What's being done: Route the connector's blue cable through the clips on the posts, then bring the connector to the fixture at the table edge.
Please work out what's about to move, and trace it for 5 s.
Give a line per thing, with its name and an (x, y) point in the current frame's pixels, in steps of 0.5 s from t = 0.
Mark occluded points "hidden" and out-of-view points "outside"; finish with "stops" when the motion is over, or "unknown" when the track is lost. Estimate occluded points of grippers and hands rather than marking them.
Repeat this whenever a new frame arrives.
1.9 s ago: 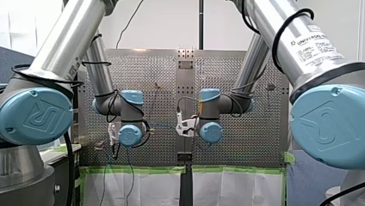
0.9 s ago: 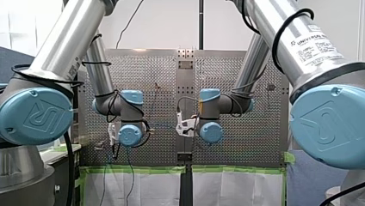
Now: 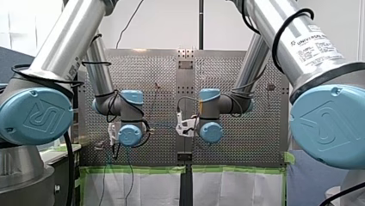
robot's left gripper: (143, 126) (143, 126) (143, 126) (143, 126) (143, 126) (142, 128) (140, 134) (140, 134) (140, 134) (138, 133) (139, 122)
robot's right gripper: (196, 121) (196, 121) (196, 121) (196, 121) (196, 121) (196, 121) (196, 121) (192, 126) (191, 139) (193, 132) (193, 115)

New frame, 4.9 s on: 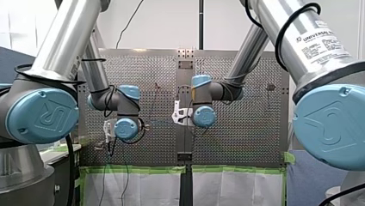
blue cable with connector: (128, 155) (132, 147) (133, 141) (134, 140) (134, 139) stops
robot's left gripper: (138, 125) (140, 109) (139, 94) (142, 93) (143, 87) stops
robot's right gripper: (193, 118) (197, 100) (202, 92) (203, 93) (202, 88) (203, 87) (204, 87) (204, 88) (204, 87) (210, 87) (213, 85)

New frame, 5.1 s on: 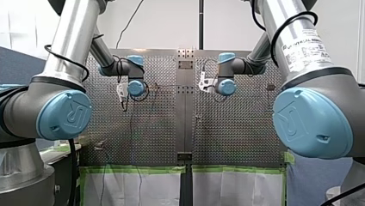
blue cable with connector: (135, 137) (137, 137) (139, 137) (141, 137) (142, 137) stops
robot's left gripper: (142, 88) (143, 89) (146, 91) (148, 91) (148, 90) (150, 87) (153, 87) (155, 87) (155, 87) (158, 87) (167, 83)

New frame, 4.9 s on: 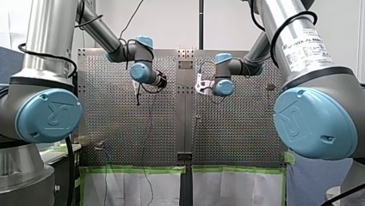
robot's left gripper: (165, 82) (175, 81) (172, 87) (170, 83) (167, 84) (170, 84) (168, 84) (169, 88) (170, 93) (170, 94) (171, 100)
robot's right gripper: (210, 89) (209, 89) (209, 90) (209, 90) (209, 90) (208, 90) (208, 90) (209, 92) (210, 97) (211, 103) (211, 106)

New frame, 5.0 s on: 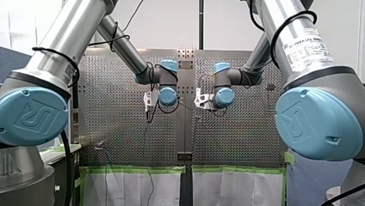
robot's left gripper: (171, 100) (175, 109) (177, 118) (178, 117) (181, 120) (181, 118) (183, 119) (184, 118) (186, 117) (189, 118) (188, 120)
robot's right gripper: (211, 106) (212, 112) (216, 113) (221, 113) (225, 114) (229, 113) (232, 112) (235, 112) (237, 112) stops

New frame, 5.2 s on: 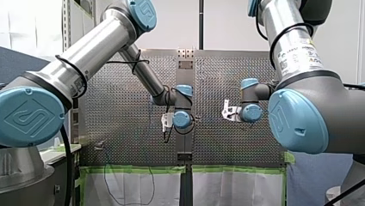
robot's left gripper: (188, 120) (189, 122) (187, 118) (186, 116) (187, 118) (191, 119) (194, 117) stops

